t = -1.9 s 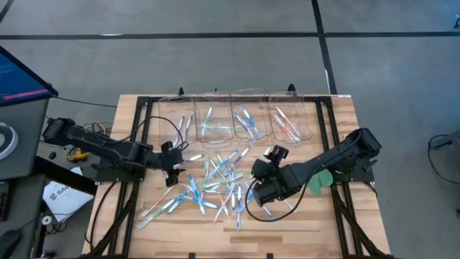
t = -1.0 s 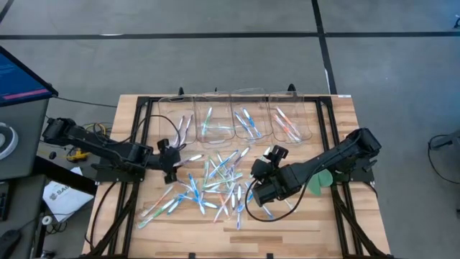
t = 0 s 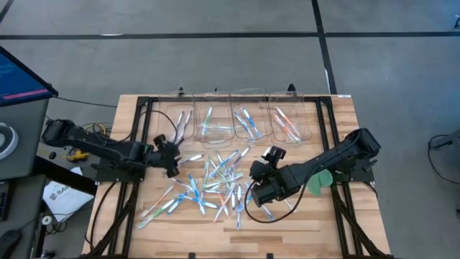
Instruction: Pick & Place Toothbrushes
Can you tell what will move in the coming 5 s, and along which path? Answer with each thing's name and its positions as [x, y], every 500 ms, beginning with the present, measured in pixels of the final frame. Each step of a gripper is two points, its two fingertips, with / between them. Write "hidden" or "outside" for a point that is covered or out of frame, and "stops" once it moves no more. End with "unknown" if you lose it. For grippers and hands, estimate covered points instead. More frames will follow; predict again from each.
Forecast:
purple toothbrush: [184, 163] [184, 163] [184, 163] [184, 163] [182, 165] [178, 156] [173, 124] [176, 112] [178, 114] [179, 121] [179, 124]
robot's left gripper: [177, 149]/[180, 157] [177, 157]/[179, 165] [174, 160]/[177, 168] [175, 166]/[175, 166] [175, 167]/[175, 167] [170, 155]/[170, 155] [171, 125]/[171, 125] [176, 115]/[176, 115] [172, 119]/[172, 120] stops

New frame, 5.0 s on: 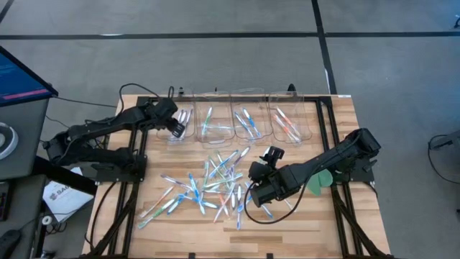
orange toothbrush: [283, 198] [283, 198] [283, 198] [283, 198] [283, 197] [281, 193] [282, 189] [287, 188] [297, 182] hidden [301, 121]
robot's left gripper: [171, 119]/[175, 122] [174, 121]/[178, 125] [183, 137]/[185, 142] [185, 146]/[187, 152] [186, 147]/[187, 153] [186, 150]/[187, 156] [187, 150]/[188, 156] stops
robot's right gripper: [255, 167]/[260, 157] [268, 181]/[272, 171] [274, 189]/[278, 179] [278, 190]/[282, 181] [273, 193]/[277, 184] [272, 187]/[276, 179] [273, 182]/[274, 181] [276, 184]/[276, 183] [284, 178]/[285, 177] [290, 156]/[291, 155] [288, 114]/[289, 113]

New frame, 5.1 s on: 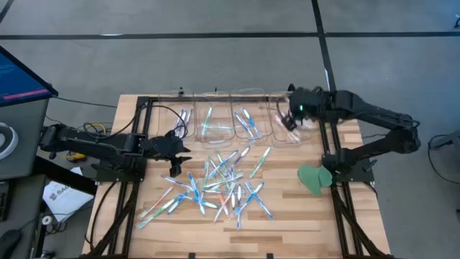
orange toothbrush: [301, 121] [293, 124] [290, 124] stops
green toothbrush: [260, 163] [260, 163] [260, 163] [260, 163] [260, 163] [260, 163] [259, 164] [258, 165] [257, 168] [256, 175] [243, 173]
robot's left gripper: [190, 151]/[191, 157] [190, 151]/[191, 157] [190, 151]/[191, 157] [190, 151]/[191, 157] [191, 151]/[192, 157] [191, 151]/[192, 157] [192, 150]/[193, 157] [192, 150]/[193, 156] [192, 150]/[193, 156] [193, 151]/[194, 157] [200, 160]/[199, 167]
robot's right gripper: [290, 107]/[292, 106] [285, 106]/[287, 105] [285, 110]/[290, 107] [276, 121]/[281, 111] [267, 162]/[265, 150] [264, 172]/[262, 161] [262, 170]/[259, 160] [263, 174]/[260, 164] [258, 172]/[258, 171] [259, 181]/[259, 180] [247, 180]/[247, 180]

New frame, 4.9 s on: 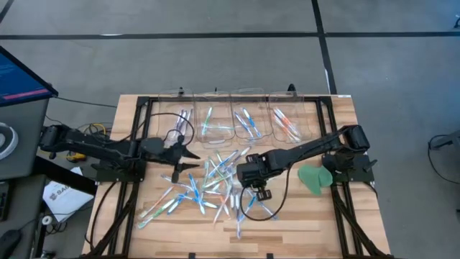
green toothbrush: [247, 174] [229, 168] [214, 162] [215, 160] [215, 160] [215, 160] [216, 163] [216, 163] [216, 146] [216, 124] [218, 127]
robot's left gripper: [200, 159]/[199, 166] [200, 159]/[198, 166] [201, 156]/[200, 166] [210, 154]/[208, 167] [211, 159]/[210, 168] [210, 164]/[210, 165] [211, 165]/[211, 166] [211, 165]/[211, 165] [210, 156]/[210, 157] [217, 122]/[217, 122] [222, 126]/[222, 126]
robot's right gripper: [252, 182]/[251, 182] [221, 170]/[221, 169] [213, 161]/[213, 161] [213, 160]/[213, 159] [215, 159]/[214, 158] [216, 163]/[215, 156] [239, 155]/[240, 144] [271, 168]/[274, 157] [287, 152]/[294, 142] [288, 147]/[297, 139] [287, 144]/[296, 137]

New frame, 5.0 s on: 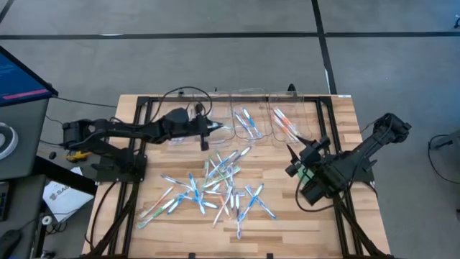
robot's left gripper: [222, 126]/[222, 126] [218, 133]/[218, 133] [214, 125]/[214, 126] [218, 120]/[218, 120] [217, 117]/[218, 123] [217, 114]/[219, 123] [218, 114]/[220, 122] [210, 132]/[211, 141] [204, 146]/[204, 155] stops
robot's right gripper: [287, 144]/[296, 137] [287, 145]/[295, 137] [287, 145]/[295, 137] [287, 143]/[295, 136] [286, 143]/[294, 136] [285, 139]/[293, 133] [278, 142]/[286, 135] [267, 167]/[271, 159] [263, 200]/[266, 192] [262, 208]/[265, 199] [262, 209]/[264, 200]

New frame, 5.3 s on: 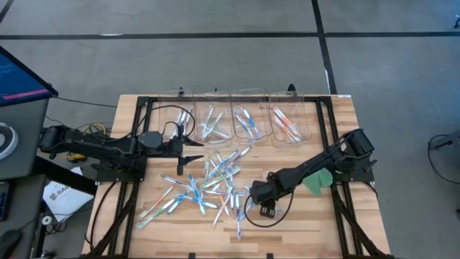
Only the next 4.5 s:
blue toothbrush: [263, 199] [270, 191] [275, 175] [268, 154] [262, 139] [255, 125] stops
robot's left gripper: [204, 146]/[204, 155] [204, 146]/[204, 156] [204, 148]/[204, 157] [204, 148]/[204, 157] [204, 148]/[204, 158] [203, 149]/[203, 158] [204, 151]/[203, 160] [204, 151]/[203, 160] [203, 154]/[203, 163] [203, 158]/[202, 168]
robot's right gripper: [266, 200]/[268, 193] [269, 194]/[269, 193] [285, 180]/[285, 179] [270, 149]/[270, 149] [253, 117]/[253, 117] [252, 118]/[253, 117] [250, 123]/[253, 117] [257, 129]/[262, 122] [256, 150]/[260, 142] [265, 172]/[269, 163]

